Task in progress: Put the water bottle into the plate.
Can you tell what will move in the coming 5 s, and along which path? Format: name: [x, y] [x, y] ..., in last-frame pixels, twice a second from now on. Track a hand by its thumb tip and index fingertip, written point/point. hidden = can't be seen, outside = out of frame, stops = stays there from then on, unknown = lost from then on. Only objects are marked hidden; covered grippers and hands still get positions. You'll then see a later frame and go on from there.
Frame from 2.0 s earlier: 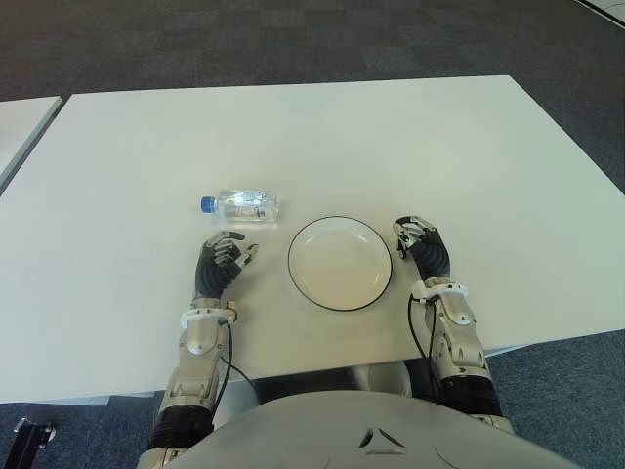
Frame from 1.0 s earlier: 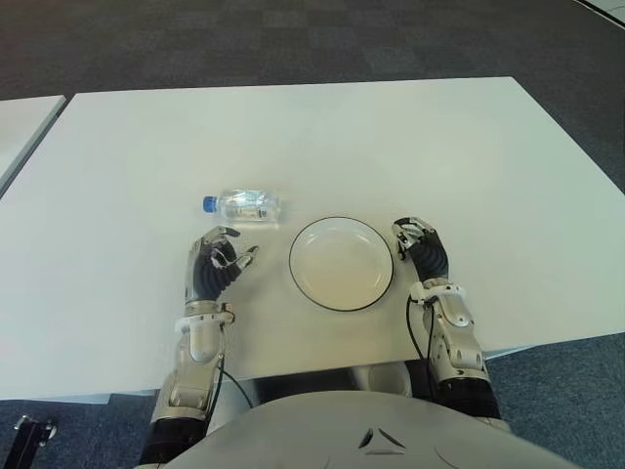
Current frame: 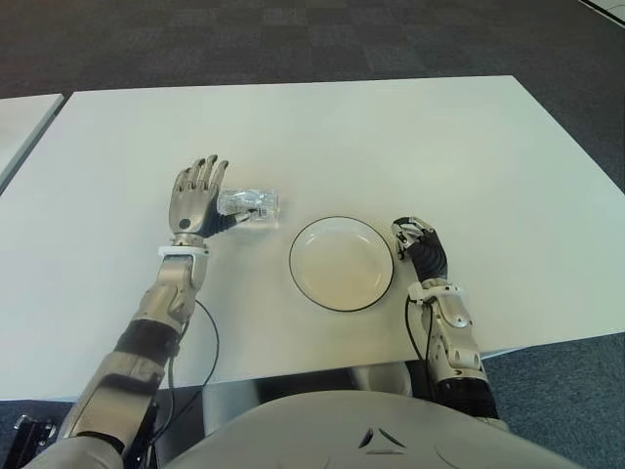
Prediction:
clear water bottle with blue cap: [244, 205] [244, 205] [245, 205] [245, 202] [245, 201] [245, 201] [238, 202] [234, 201] [230, 200] stops
left robot hand: [257, 211]/[227, 162] [258, 205]/[231, 157] [265, 207]/[245, 161] [267, 216]/[255, 172] [265, 222]/[260, 178] [264, 224]/[259, 177] [255, 218]/[245, 178] [251, 214]/[238, 180] [248, 210]/[231, 182] stops

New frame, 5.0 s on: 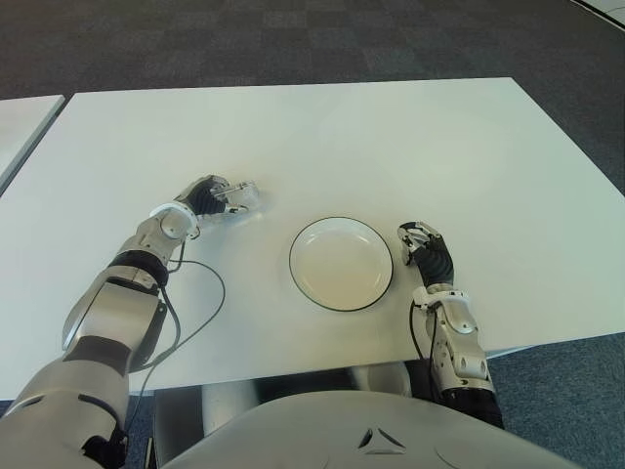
clear water bottle with blue cap: [228, 199] [229, 196] [239, 189] [258, 173] [286, 169] [316, 189] [328, 215] [336, 242] [343, 268] [344, 274] [344, 275]
left robot hand: [247, 209]/[228, 185] [248, 204]/[228, 182] [258, 199]/[239, 172] [275, 186]/[259, 153] [300, 191]/[290, 149] [328, 215]/[327, 167] [337, 241]/[343, 194] [340, 267]/[354, 223] [343, 293]/[365, 251] [344, 299]/[371, 258] [344, 301]/[376, 259]

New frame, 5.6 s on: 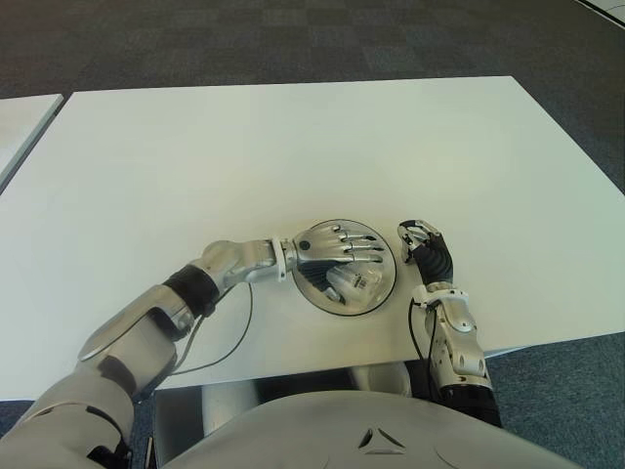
left robot hand: [344, 303]/[382, 260] [350, 299]/[383, 251] [355, 295]/[385, 241] [362, 271]/[386, 211] [357, 235]/[368, 162] [333, 210]/[318, 136] [277, 186]/[236, 138] [254, 200]/[237, 183] [251, 219]/[240, 213] [254, 230]/[242, 225] [259, 239]/[246, 234]

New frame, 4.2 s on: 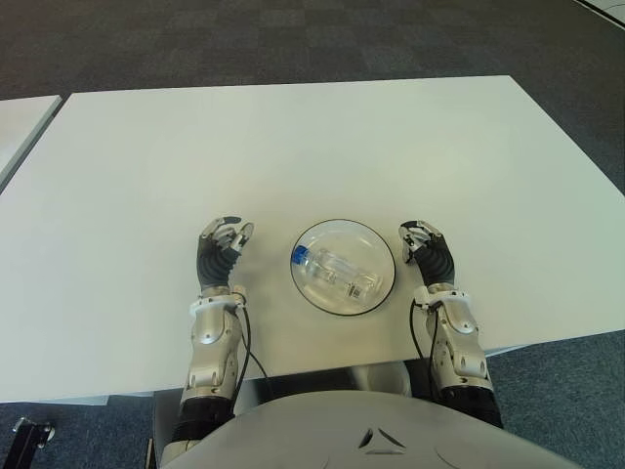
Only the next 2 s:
left robot hand: [251, 225]/[240, 220] [256, 234]/[244, 228] [259, 240]/[246, 234] stops

